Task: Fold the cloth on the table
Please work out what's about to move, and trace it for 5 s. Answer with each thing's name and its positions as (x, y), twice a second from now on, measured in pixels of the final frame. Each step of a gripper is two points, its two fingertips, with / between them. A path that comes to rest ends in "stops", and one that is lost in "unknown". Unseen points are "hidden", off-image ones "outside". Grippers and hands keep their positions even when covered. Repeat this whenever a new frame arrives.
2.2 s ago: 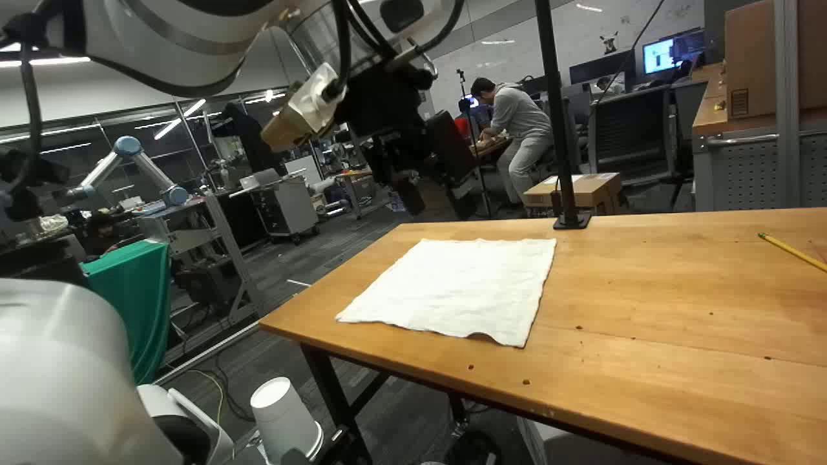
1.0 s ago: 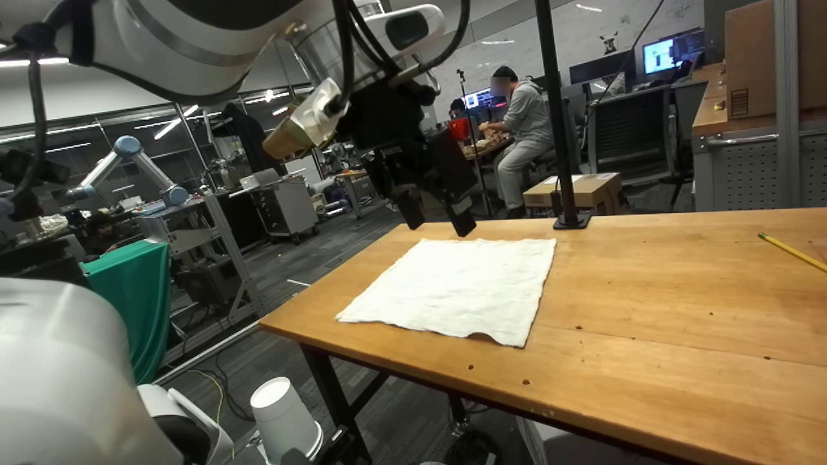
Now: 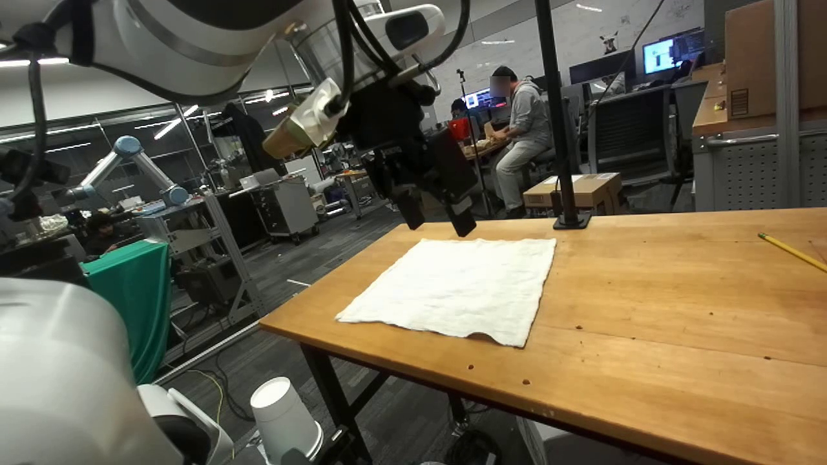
gripper: (469, 230)/(422, 227) (470, 229)/(422, 226) (464, 223)/(417, 222) (465, 218)/(418, 220) (497, 253)/(447, 254) (534, 304)/(479, 302) (530, 322)/(477, 320) (530, 334)/(476, 332) (529, 342)/(488, 337) (513, 342)/(503, 340) (480, 338)/(473, 337)

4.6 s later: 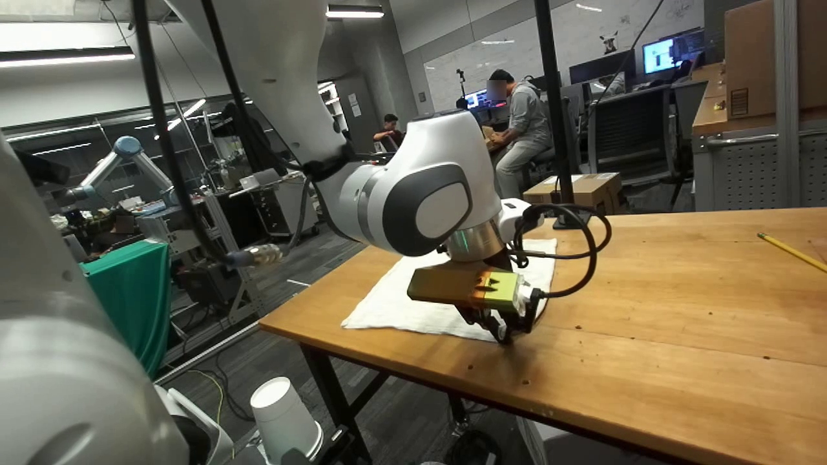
white cloth: (455, 289) (449, 286) (442, 281) (439, 279) (438, 279) (438, 278) (438, 276) (441, 269) (437, 267) (432, 269) (430, 268)
gripper: (508, 342)/(501, 341) (471, 331)/(464, 331) (439, 293)/(433, 293) (431, 269)/(425, 270) (424, 272)/(419, 273) (415, 268)/(410, 270) (414, 254)/(409, 255) (431, 236)/(427, 237) (419, 237)/(415, 238) (404, 245)/(400, 246) (407, 235)/(403, 236)

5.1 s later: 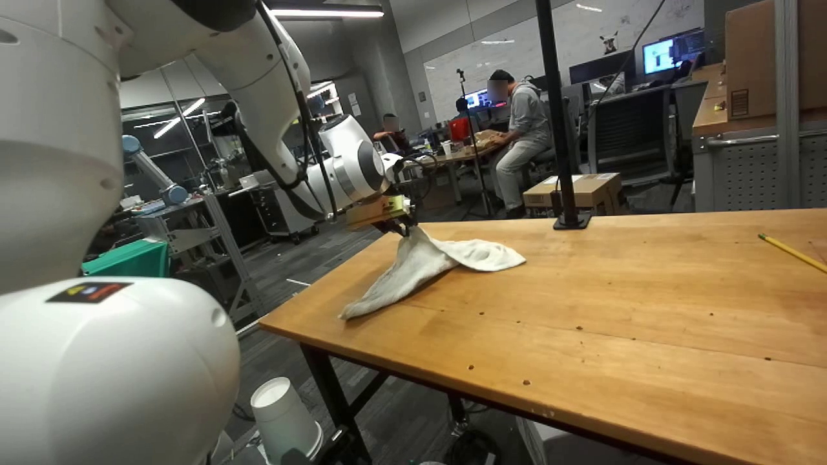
gripper: (408, 234)/(404, 235) (410, 238)/(406, 239) (404, 236)/(401, 237) (411, 240)/(400, 242) (425, 232)/(398, 240) (447, 231)/(417, 239) (465, 235)/(433, 244) (472, 234)/(439, 243) (469, 242)/(434, 251) (460, 247)/(425, 255) (460, 242)/(426, 251)

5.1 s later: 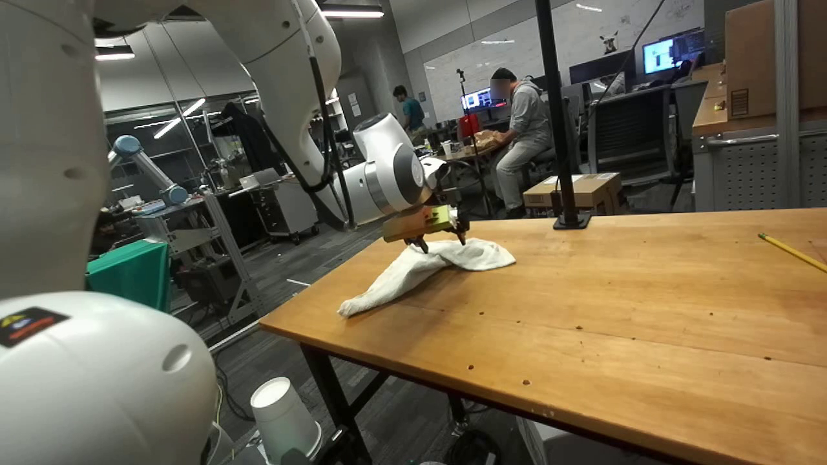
white cloth: (425, 269) (425, 269) (425, 269) (426, 267) (428, 265) (428, 260) (429, 255) (429, 250) (422, 250) (415, 251) (410, 254)
gripper: (461, 242)/(427, 251) (462, 248)/(428, 256) (462, 252)/(434, 259) (455, 258)/(445, 260) (448, 245)/(444, 246) (443, 223)/(441, 224) (442, 219)/(440, 221) (426, 215)/(423, 216) (404, 215)/(401, 216) (392, 223)/(390, 225) (381, 243)/(379, 244)

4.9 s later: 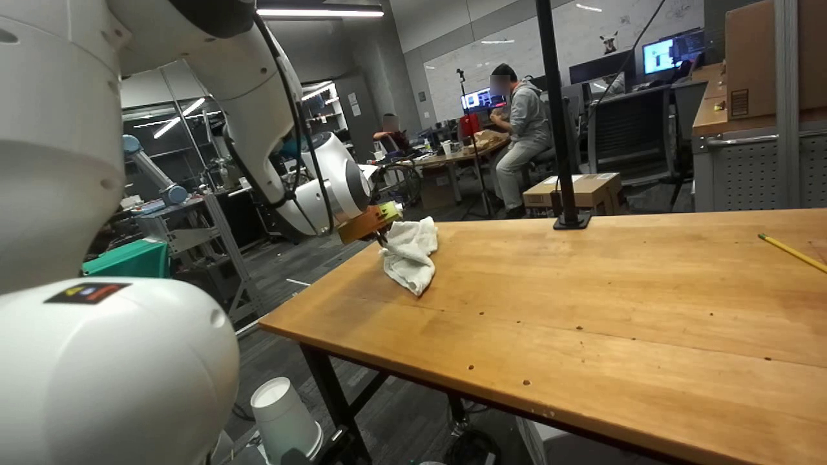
gripper: (384, 240)/(381, 241) (373, 252)/(363, 258) (408, 243)/(381, 256) (449, 234)/(417, 250) (456, 239)/(422, 254) (446, 256)/(411, 270) (426, 274)/(391, 286) (419, 280)/(383, 292) (419, 275)/(384, 285) stops

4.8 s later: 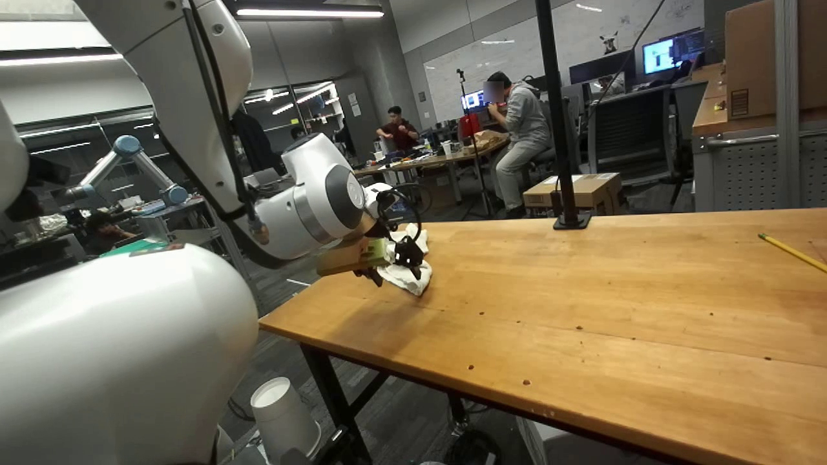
white cloth: (401, 261) (401, 261) (401, 261) (401, 259) (399, 255) (398, 251) stops
gripper: (416, 276)/(380, 283) (420, 281)/(384, 287) (419, 288)/(385, 294) (416, 288)/(402, 291) (405, 276)/(403, 277) (382, 244)/(379, 244) (369, 235)/(367, 236) (368, 230)/(366, 231) (365, 230)/(363, 231) (366, 235)/(363, 236) (391, 236)/(373, 244)

